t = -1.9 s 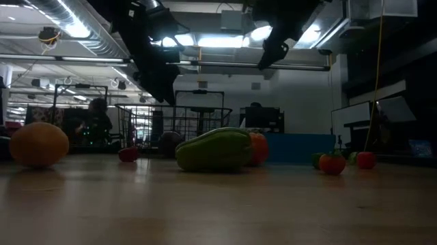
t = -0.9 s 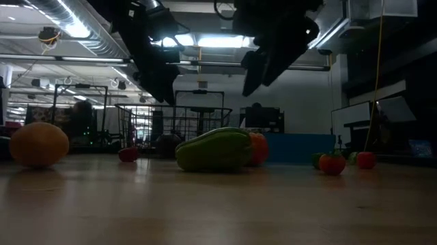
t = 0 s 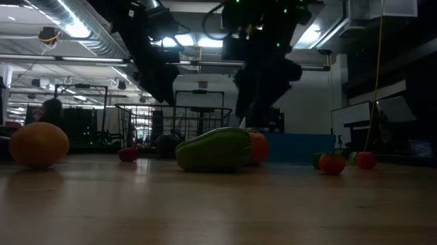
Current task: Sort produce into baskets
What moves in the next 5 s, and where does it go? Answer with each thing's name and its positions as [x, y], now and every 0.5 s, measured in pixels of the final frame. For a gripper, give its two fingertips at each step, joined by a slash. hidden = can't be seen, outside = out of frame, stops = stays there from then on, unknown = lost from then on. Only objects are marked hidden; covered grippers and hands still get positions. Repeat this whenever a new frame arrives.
red apple: [251, 148] [251, 148] [255, 134] [260, 120] [264, 111] [272, 123] [268, 138] hidden hidden hidden hidden
robot's left gripper: [163, 102]/[173, 105] [163, 102]/[173, 105] [163, 102]/[173, 105] [163, 102]/[173, 105] [163, 102]/[173, 105] [163, 102]/[173, 105] [163, 102]/[173, 105] [164, 102]/[173, 106] [178, 87]/[185, 90] [189, 82]/[195, 74] [195, 123]/[197, 116]
robot's right gripper: [252, 116]/[239, 114] [248, 130]/[237, 122] [250, 150]/[239, 142] [255, 145]/[246, 139] [269, 98]/[263, 95] [274, 116]/[276, 114] [266, 137]/[269, 133] stops

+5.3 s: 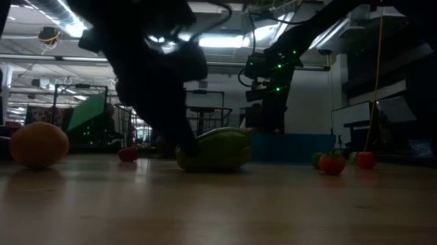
green chayote: [214, 150] [218, 150] [227, 129] [230, 77] [201, 89] [179, 103] [160, 133] [152, 145] stops
robot's left gripper: [197, 153]/[198, 155] [199, 161]/[201, 164] [212, 146]/[213, 145] [218, 83]/[223, 75] [193, 90]/[201, 87] [172, 103]/[179, 103] [167, 105]/[177, 104] stops
robot's right gripper: [267, 137]/[271, 132] [283, 115]/[285, 112] [304, 77]/[300, 89] [336, 67]/[320, 81] [320, 90]/[311, 103] [273, 66]/[271, 87] [240, 83]/[239, 104] [224, 119]/[238, 135] [220, 149]/[238, 158] [219, 149]/[237, 158] [225, 153]/[234, 157]

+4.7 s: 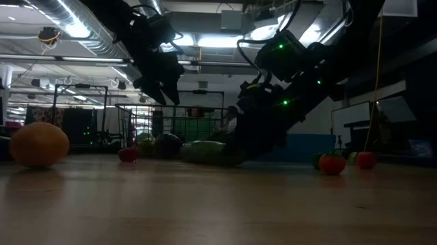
green cucumber: [213, 153] [209, 146] [202, 94] [205, 83] [211, 99] [206, 111] [199, 136] [204, 144] stops
robot's left gripper: [167, 105]/[178, 104] [168, 104]/[178, 104] [173, 81]/[183, 80] [174, 65]/[182, 60] [181, 58]/[188, 50] [176, 58]/[181, 47] [151, 80]/[155, 67] [124, 124]/[131, 122] [126, 138]/[134, 138] [124, 145]/[133, 146] [127, 149]/[137, 150]
robot's right gripper: [222, 151]/[236, 158] [227, 153]/[232, 155] [218, 89]/[223, 95] [221, 82]/[227, 85] [222, 103]/[228, 106] [221, 102]/[226, 105] [218, 100]/[228, 106] [217, 100]/[228, 106] [217, 99]/[228, 105] [213, 68]/[223, 78] [251, 24]/[254, 37]

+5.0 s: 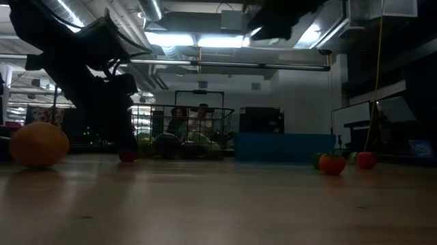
small red radish: [128, 154] [130, 152] [132, 150] [173, 106] [187, 85] hidden hidden hidden hidden hidden hidden
small dark green vegetable: [321, 161] [321, 161] [321, 161] [321, 161] [321, 161] [321, 161] [321, 161] [321, 161] [322, 161] [290, 133] [236, 79]
robot's left gripper: [127, 149]/[137, 150] [129, 158]/[137, 160] [133, 158]/[136, 159] [178, 115]/[183, 112] [198, 83]/[202, 81] [180, 99]/[186, 99] stops
robot's right gripper: [251, 24]/[254, 37] [308, 5]/[304, 24] [339, 28]/[334, 42] [332, 83]/[330, 93] [333, 111]/[331, 116] [315, 125]/[325, 128] [315, 141]/[335, 148] [311, 161]/[333, 165] [317, 167]/[329, 168] [284, 138]/[289, 139] [231, 79]/[235, 80]

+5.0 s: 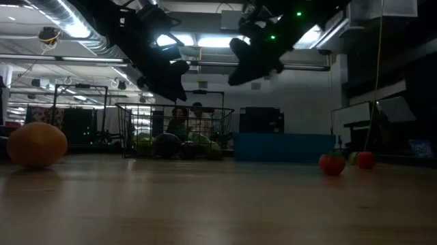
small dark green vegetable: [236, 79] [227, 87] [221, 99] hidden hidden hidden hidden hidden hidden hidden hidden
light green brussels sprout: [356, 159] [356, 159] [356, 159] [356, 159] [356, 159] [356, 159] [356, 159] [356, 159] [355, 159] [343, 149] [290, 109]
robot's right gripper: [233, 81]/[238, 82] [223, 85]/[227, 87] [217, 100]/[221, 101] [215, 99]/[223, 101] [223, 92]/[232, 95] [300, 82]/[301, 84] [341, 123]/[341, 121] [354, 156]/[357, 151] [358, 165]/[362, 161] [345, 155]/[348, 155] [285, 110]/[288, 114]

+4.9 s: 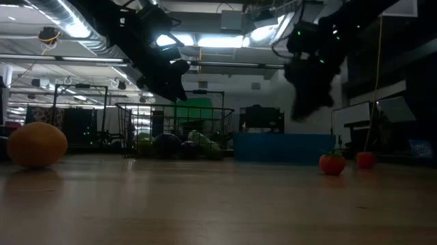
light green brussels sprout: [298, 114] [245, 86] [224, 95] [223, 101] hidden hidden hidden hidden hidden hidden hidden
robot's left gripper: [177, 101]/[186, 100] [177, 101]/[186, 100] [177, 100]/[186, 100] [177, 100]/[186, 100] [177, 100]/[186, 100] [175, 82]/[182, 81] [125, 77]/[135, 67] [62, 61]/[80, 48] [35, 61]/[57, 49] [16, 81]/[54, 82] [8, 117]/[50, 120]
robot's right gripper: [295, 117]/[299, 120] [239, 82]/[243, 87] [220, 95]/[224, 100] [220, 97]/[224, 102] [219, 96]/[228, 105] stops

